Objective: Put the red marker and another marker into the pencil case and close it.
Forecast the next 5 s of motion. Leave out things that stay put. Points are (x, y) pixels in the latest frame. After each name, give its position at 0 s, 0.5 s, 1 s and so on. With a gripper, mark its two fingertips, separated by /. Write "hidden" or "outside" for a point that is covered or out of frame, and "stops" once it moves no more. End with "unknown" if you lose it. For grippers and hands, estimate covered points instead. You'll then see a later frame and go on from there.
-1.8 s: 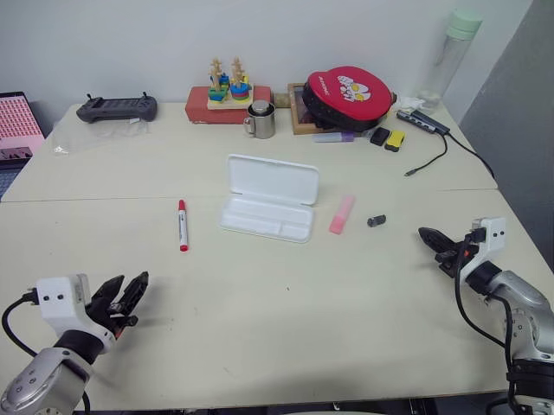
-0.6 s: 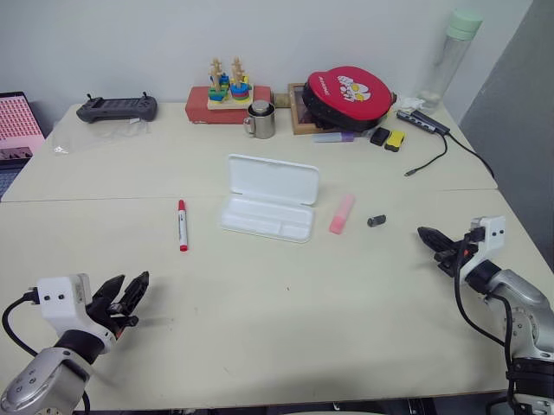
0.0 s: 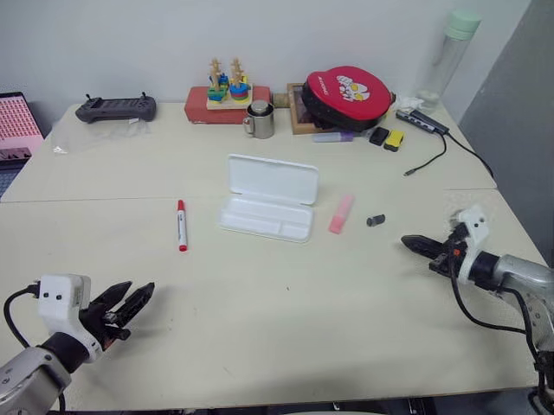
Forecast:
white plastic pencil case: (269, 198) (269, 198) (269, 198) (269, 198) (269, 198) (271, 206) (277, 225) (276, 247) (276, 263) (279, 267) (279, 267)
left gripper: (132, 282)/(154, 283) (153, 268)/(173, 276) (156, 271)/(175, 280) (156, 271)/(175, 280) (157, 271)/(176, 281) (160, 273)/(179, 282) (164, 275)/(183, 284) (168, 275)/(187, 285) (169, 273)/(186, 284) (172, 271)/(189, 283) (176, 268)/(193, 280)
right gripper: (401, 239)/(403, 236) (334, 249)/(335, 240) (309, 271)/(311, 232) (301, 269)/(305, 232) (293, 267)/(299, 233) (295, 268)/(301, 241) (307, 276)/(310, 261) (314, 292)/(314, 284) (318, 311)/(316, 298) (319, 323)/(310, 288) (335, 310)/(328, 264)

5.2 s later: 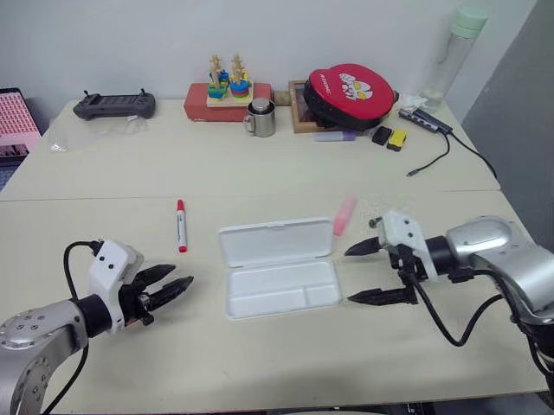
red-capped white marker: (183, 226) (183, 226) (183, 226) (183, 226) (186, 225) (192, 223) (184, 225) (177, 226) (181, 226) (171, 227) (170, 225)
left gripper: (177, 266)/(194, 278) (153, 252)/(175, 259) (127, 239)/(145, 240) (151, 219)/(163, 219) (163, 215)/(175, 216) (169, 218)/(180, 219) (174, 208)/(202, 211) (168, 214)/(199, 219) (171, 221)/(193, 226) (167, 226)/(177, 227) (166, 223)/(176, 224)
right gripper: (347, 298)/(344, 254) (357, 263)/(366, 227) (342, 268)/(344, 222) (338, 261)/(339, 214) (331, 245)/(336, 199) (328, 233)/(337, 190) (327, 234)/(336, 191) (328, 235)/(336, 193) stops

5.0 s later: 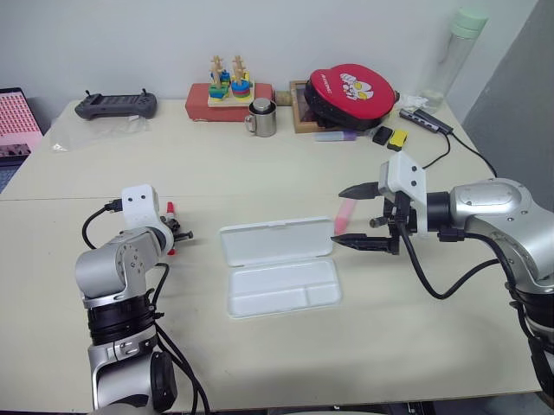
white plastic pencil case: (279, 267) (282, 267) (279, 267) (279, 267) (279, 267) (279, 267) (279, 267) (278, 267) (277, 267) (272, 267) (266, 267)
red-capped white marker: (171, 228) (168, 180) (260, 208) (271, 259) (284, 263) (289, 283) (289, 283) (289, 283) (287, 283) (283, 282) (276, 283)
pink highlighter: (345, 215) (347, 215) (344, 215) (344, 215) (344, 215) (344, 215) (344, 215) (343, 215) (341, 214) (335, 212) (327, 212)
left gripper: (166, 227)/(176, 227) (166, 178)/(178, 181) (265, 198)/(273, 210) (277, 250)/(282, 262) (290, 253)/(294, 267) (288, 237)/(297, 276) (255, 200)/(273, 244) (212, 192)/(238, 230) (214, 188)/(241, 226) (216, 186)/(243, 224) (216, 185)/(244, 223)
right gripper: (330, 238)/(338, 195) (344, 248)/(348, 204) (359, 267)/(359, 222) (361, 268)/(360, 224) (360, 267)/(359, 222) (358, 265)/(358, 220) (356, 244)/(361, 203) (343, 202)/(361, 174) (335, 201)/(358, 181) (326, 203)/(353, 191) (314, 207)/(341, 197)

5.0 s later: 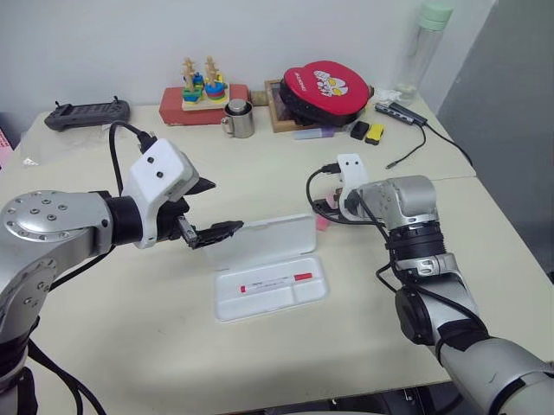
pink highlighter: (326, 212) (326, 208) (327, 209) (331, 190) (352, 192) (374, 194) (381, 226) (373, 246) (374, 244) (375, 244) (376, 238)
right gripper: (313, 207)/(340, 197) (313, 210)/(332, 202) (319, 207)/(331, 202) (322, 189)/(334, 183) (342, 191)/(353, 184) (362, 192)/(373, 184) (364, 222)/(374, 215) (356, 242)/(364, 229) (357, 248)/(369, 227) (354, 267)/(364, 239) (355, 269)/(367, 244)

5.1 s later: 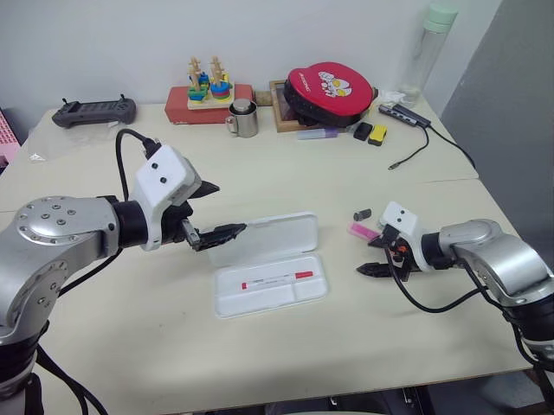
pink highlighter: (377, 237) (377, 237) (377, 237) (376, 239) (376, 239) (343, 256) (298, 270) (277, 284) (261, 292) (245, 291) (244, 296)
left gripper: (221, 188)/(247, 226) (221, 188)/(247, 226) (221, 188)/(247, 226) (221, 188)/(247, 226) (212, 217)/(236, 254) (194, 240)/(215, 280) (178, 249)/(197, 288) (168, 250)/(184, 290) (168, 249)/(182, 288) (171, 249)/(185, 288) (174, 249)/(188, 287)
right gripper: (356, 269)/(367, 245) (356, 260)/(369, 237) (361, 249)/(376, 227) (364, 242)/(372, 231) (363, 245)/(369, 231) (332, 263)/(336, 246) (288, 280)/(289, 262) (268, 295)/(269, 277) (255, 302)/(256, 283) (240, 301)/(241, 282) (237, 307)/(240, 284)

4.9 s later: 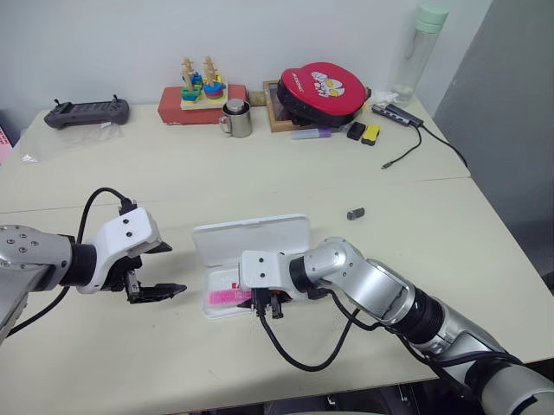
small dark grey cylinder: (356, 214) (356, 214) (356, 214) hidden hidden (356, 214) (359, 211) (365, 208) (373, 217) (350, 246) (327, 274)
left gripper: (173, 249)/(187, 287) (176, 248)/(190, 285) (195, 234)/(209, 274) (213, 207)/(229, 253) (219, 199)/(238, 243) (224, 190)/(247, 232) (223, 192)/(246, 233) (222, 196)/(245, 237) (216, 198)/(239, 237) (216, 202)/(238, 240) (217, 206)/(236, 243)
right gripper: (236, 306)/(239, 288) (239, 313)/(244, 266) (269, 283)/(271, 239) (312, 259)/(319, 221) (329, 239)/(341, 211) (347, 220)/(364, 201) (351, 215)/(358, 207) (354, 214)/(360, 206) (363, 223)/(366, 215) (340, 251)/(342, 243) (318, 279)/(318, 270)

